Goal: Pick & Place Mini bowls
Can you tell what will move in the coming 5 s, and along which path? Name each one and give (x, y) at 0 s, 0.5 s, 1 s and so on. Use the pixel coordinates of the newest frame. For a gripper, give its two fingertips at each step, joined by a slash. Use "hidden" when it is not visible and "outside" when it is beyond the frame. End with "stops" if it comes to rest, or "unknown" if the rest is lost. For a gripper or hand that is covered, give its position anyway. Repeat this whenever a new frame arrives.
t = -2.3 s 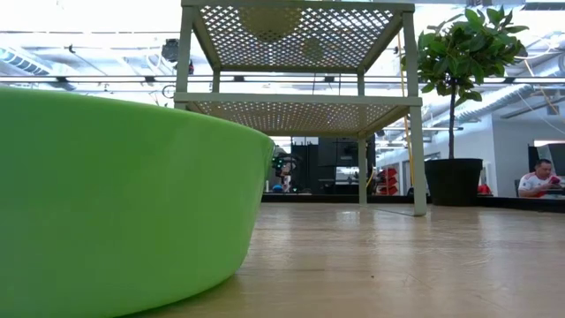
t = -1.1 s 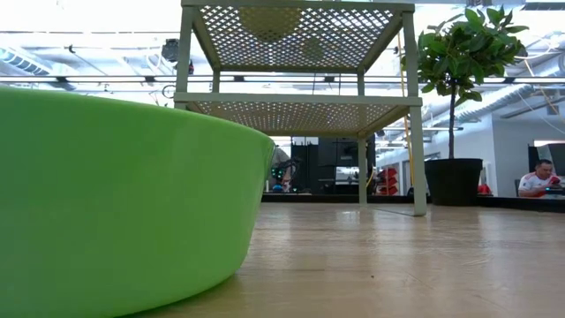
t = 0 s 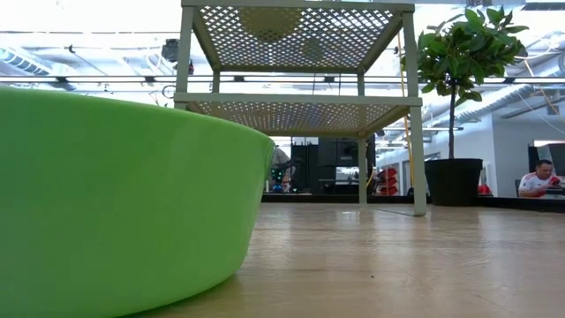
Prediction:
green mini bowl: hidden hidden hidden hidden hidden hidden (245, 0) (288, 0) hidden hidden hidden
robot's left gripper: outside outside outside outside outside outside (250, 5)/(250, 4) outside outside outside outside

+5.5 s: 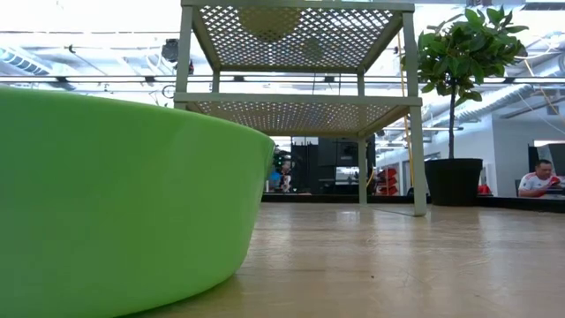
robot's left gripper: outside outside outside outside outside (121, 42)/(85, 9) stops
robot's right gripper: outside outside outside outside outside outside outside outside outside (361, 6)/(361, 6) (366, 17)/(366, 17)

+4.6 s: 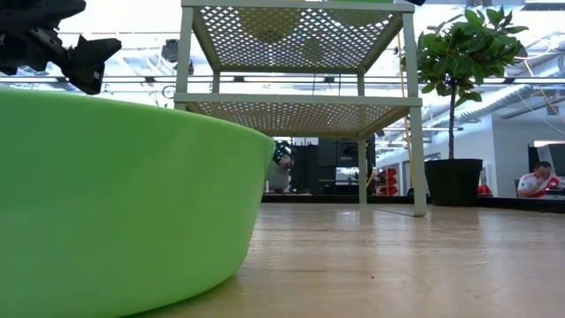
robot's right gripper: (359, 9)/(359, 9) (366, 17)/(366, 17) (363, 23)/(363, 23) (355, 24)/(356, 26) (351, 2)/(356, 12) outside outside outside outside (392, 1)/(381, 13) (359, 32)/(355, 40)

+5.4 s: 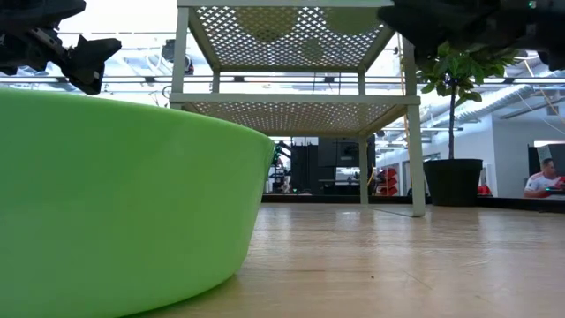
robot's left gripper: (121, 43)/(85, 11) (121, 42)/(85, 9) (118, 5)/outside (129, 43)/(92, 7) (154, 134)/(143, 111) (119, 183)/(128, 166) (104, 199)/(122, 183) (106, 227)/(124, 214) (103, 206)/(121, 186) (103, 208)/(120, 195) (105, 207)/(118, 196)
robot's right gripper: (377, 8)/(368, 20) (380, 1)/(370, 13) (375, 7)/(366, 20) (375, 18)/(366, 30) (375, 19)/(366, 31) (375, 16)/(366, 28) (374, 10)/(366, 21) (375, 7)/(366, 19) (375, 9)/(366, 21) stops

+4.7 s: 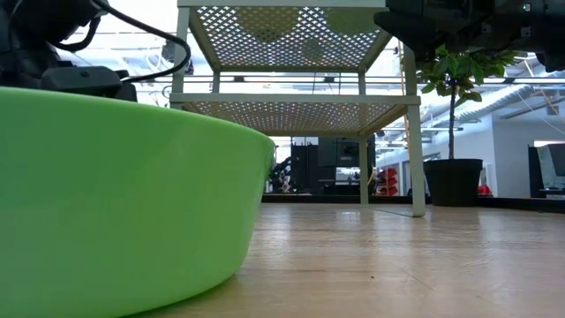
robot's left gripper: (103, 208)/(119, 195) (107, 205)/(116, 197) (119, 198)/(122, 196) (121, 197)/(122, 196) (148, 174)/(149, 173) (172, 140)/(172, 140) (203, 23)/(201, 21) outside outside outside outside
robot's right gripper: (374, 12)/(366, 24) (374, 12)/(366, 24) (374, 12)/(366, 24) (374, 12)/(366, 24) (374, 12)/(366, 24) (374, 12)/(366, 24) (374, 12)/(366, 24) outside outside outside outside

